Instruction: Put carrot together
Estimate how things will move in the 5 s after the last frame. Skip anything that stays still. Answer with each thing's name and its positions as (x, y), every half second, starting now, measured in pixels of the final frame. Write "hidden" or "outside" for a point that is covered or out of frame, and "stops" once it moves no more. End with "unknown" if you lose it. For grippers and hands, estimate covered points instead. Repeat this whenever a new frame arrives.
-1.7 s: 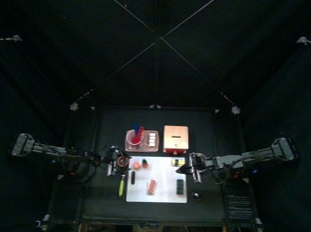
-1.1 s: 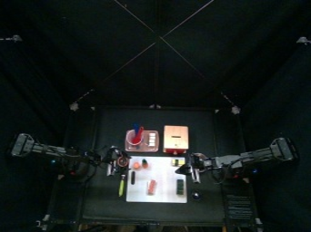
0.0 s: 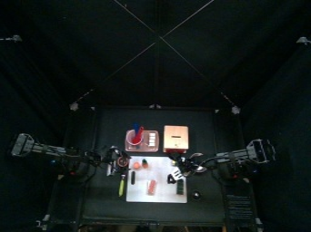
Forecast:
toy carrot top with green leaves: (145, 164) (145, 164) (145, 164) (145, 164) (145, 164) (145, 164) (145, 164) (145, 163) (144, 161) (140, 162) (136, 164)
robot's left gripper: (127, 163) (126, 164) (126, 164) (124, 162) (124, 161) (124, 158) (124, 157) stops
robot's right gripper: (173, 177) (163, 168) (156, 164) (148, 160) (151, 158) (148, 164) (146, 161) (145, 162) (144, 161) (137, 164) (136, 165)

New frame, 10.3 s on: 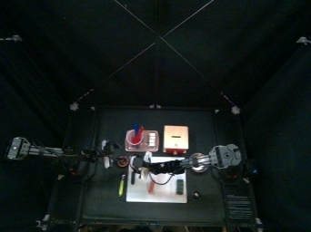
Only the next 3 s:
robot's left gripper: (121, 154) (121, 154) (121, 154) (124, 161) (128, 161) (131, 157) (131, 155)
robot's right gripper: (135, 165) (138, 161) (144, 162) (156, 162) (167, 166) (173, 160) (170, 161)

